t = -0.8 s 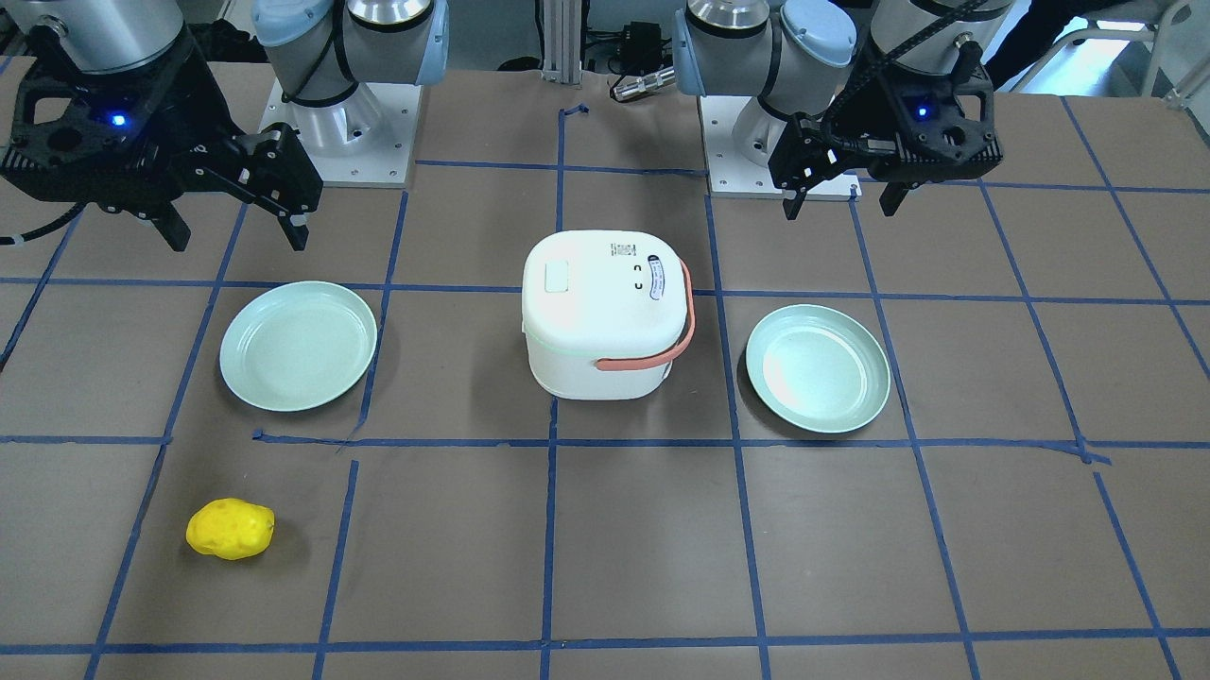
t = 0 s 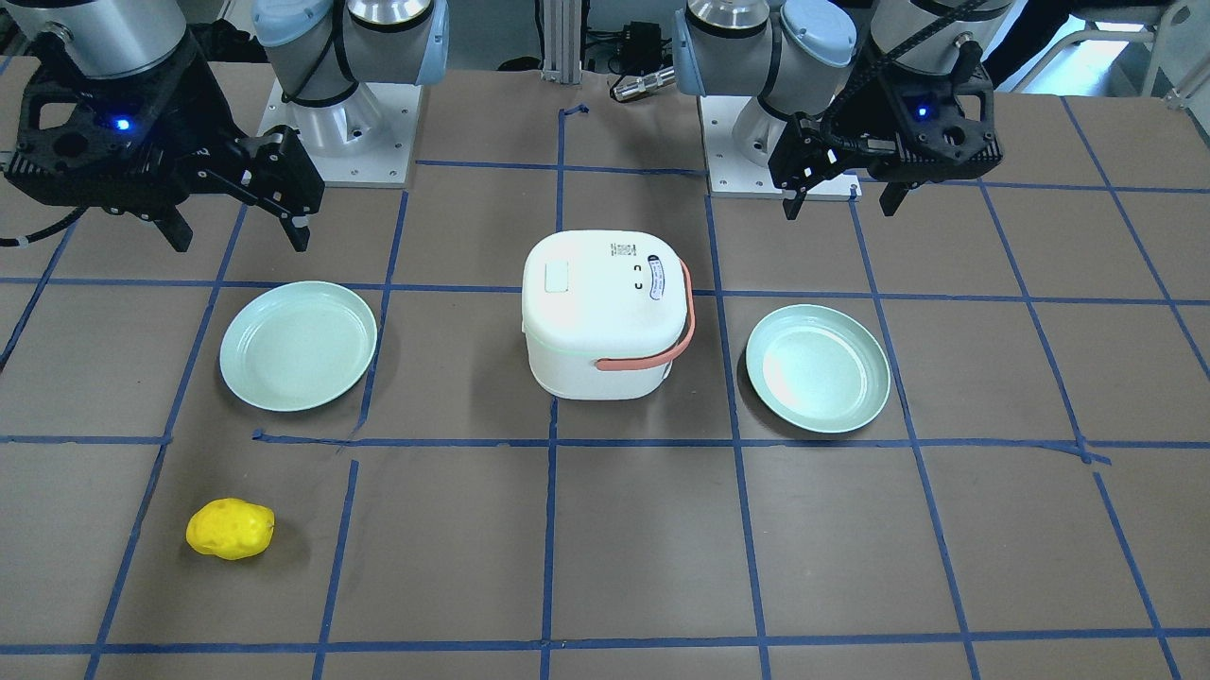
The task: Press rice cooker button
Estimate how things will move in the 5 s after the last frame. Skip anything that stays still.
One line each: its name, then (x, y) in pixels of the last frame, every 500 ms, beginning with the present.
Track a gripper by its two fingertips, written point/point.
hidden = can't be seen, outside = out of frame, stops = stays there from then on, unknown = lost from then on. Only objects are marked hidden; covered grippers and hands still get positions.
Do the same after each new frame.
robot's right gripper: (299, 244)/(190, 242) (306, 240)/(200, 239) (329, 246)/(233, 238) (423, 244)/(350, 237) (461, 257)/(449, 255) (506, 260)/(505, 260) (541, 260)/(541, 260) (547, 276)/(547, 276) stops

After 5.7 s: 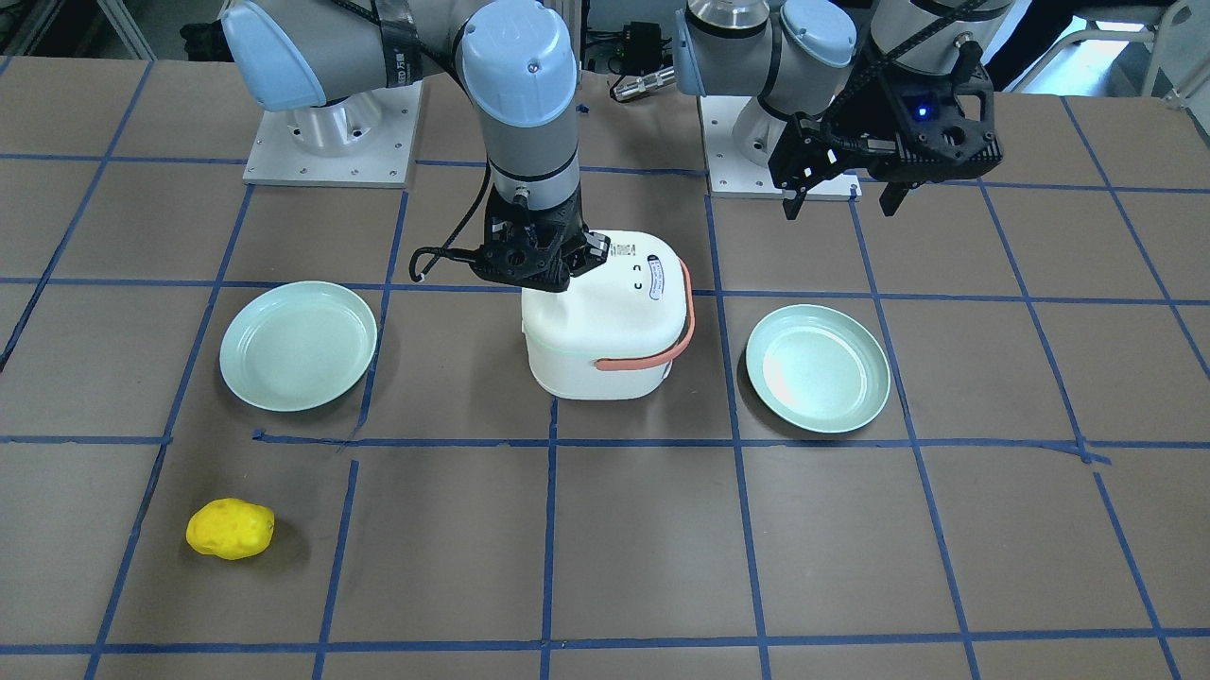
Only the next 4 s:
white rice cooker lid: (605, 287) (605, 287) (609, 281) (634, 265) (680, 240) stops
robot's right gripper: (550, 286)/(550, 286) (554, 285)/(553, 285) (554, 273)/(553, 273) (560, 263)/(501, 257) (468, 269)/(371, 265) (318, 257)/(208, 253) (256, 250)/(142, 241) stops

